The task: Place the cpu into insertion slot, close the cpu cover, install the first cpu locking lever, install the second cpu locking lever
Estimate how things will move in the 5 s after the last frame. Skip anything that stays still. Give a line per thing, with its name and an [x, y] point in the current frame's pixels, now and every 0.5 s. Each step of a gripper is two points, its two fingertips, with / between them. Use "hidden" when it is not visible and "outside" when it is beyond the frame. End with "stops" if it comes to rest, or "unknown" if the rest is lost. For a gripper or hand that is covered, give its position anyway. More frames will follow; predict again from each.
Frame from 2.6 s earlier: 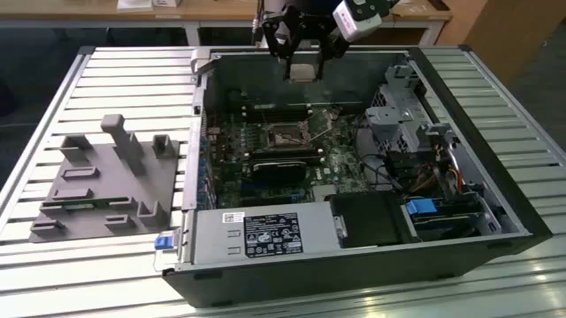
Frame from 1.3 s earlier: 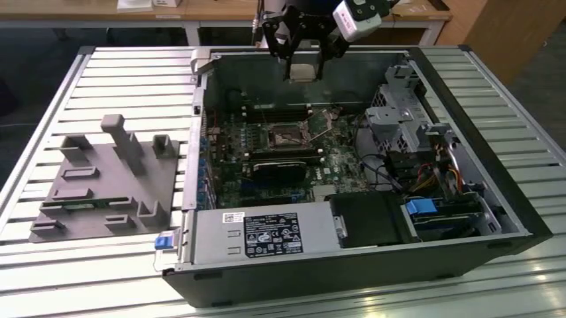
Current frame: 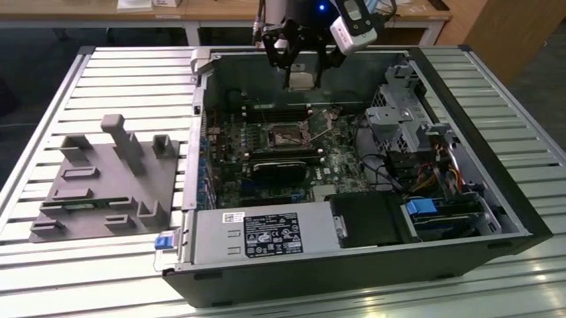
silver CPU chip: [302, 81] [301, 85] [301, 89] [300, 92] [300, 95] [300, 96] [301, 96] [301, 98] stops
gripper: [312, 92]/[288, 92] [312, 96]/[287, 96] [311, 100]/[287, 100] [310, 102]/[286, 102] [311, 104]/[287, 102] [311, 106]/[288, 103] [312, 108]/[289, 103] [312, 110]/[290, 103] [313, 111]/[291, 104] stops

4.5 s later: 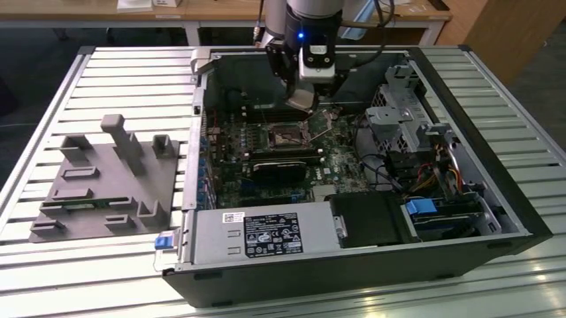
silver CPU chip: [302, 100] [302, 101] [302, 103] [303, 104] [303, 106] [304, 107] [304, 108] [304, 110] [304, 111] stops
gripper: [313, 113]/[292, 104] [313, 115]/[293, 104] [313, 116]/[294, 105] [313, 118]/[295, 106] [313, 120]/[297, 106] [312, 121]/[298, 107] [312, 123]/[299, 108] [312, 125]/[301, 109] [311, 126]/[302, 110] [310, 129]/[303, 112] [307, 131]/[301, 114]

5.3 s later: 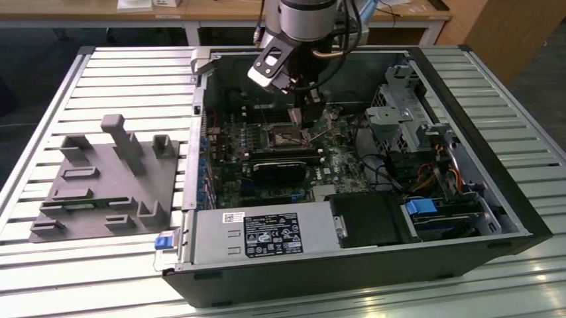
silver CPU chip: [302, 116] [299, 117] [296, 118] [294, 121] [292, 123] [291, 124] [290, 125] [289, 127] [287, 128] stops
gripper: [306, 132]/[300, 115] [303, 134]/[297, 117] [300, 135]/[295, 118] [297, 136]/[292, 120] [295, 138]/[291, 122] [293, 140]/[290, 124] [292, 141]/[288, 124] [291, 141]/[288, 125] [290, 142]/[287, 126] stops

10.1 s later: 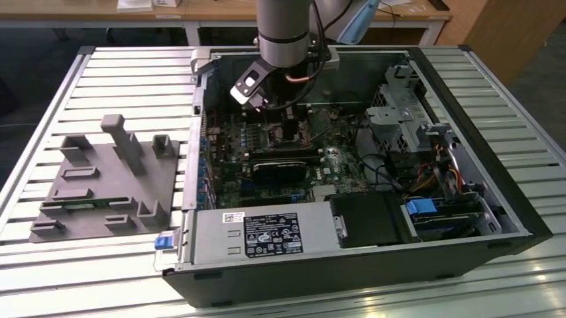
gripper: [288, 143]/[285, 125] [288, 143]/[285, 125] [288, 141]/[286, 129] [287, 138]/[286, 132] [287, 135]/[287, 135] [287, 135]/[287, 135] [289, 135]/[289, 135] [290, 134]/[290, 134] [290, 131]/[290, 131] [290, 127]/[290, 127] [291, 124]/[291, 124]

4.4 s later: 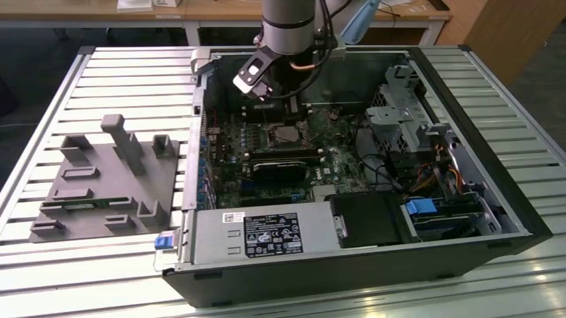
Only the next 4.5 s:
gripper: [290, 128]/[290, 128] [291, 124]/[291, 124] [291, 121]/[291, 121] [291, 118]/[291, 118] stops

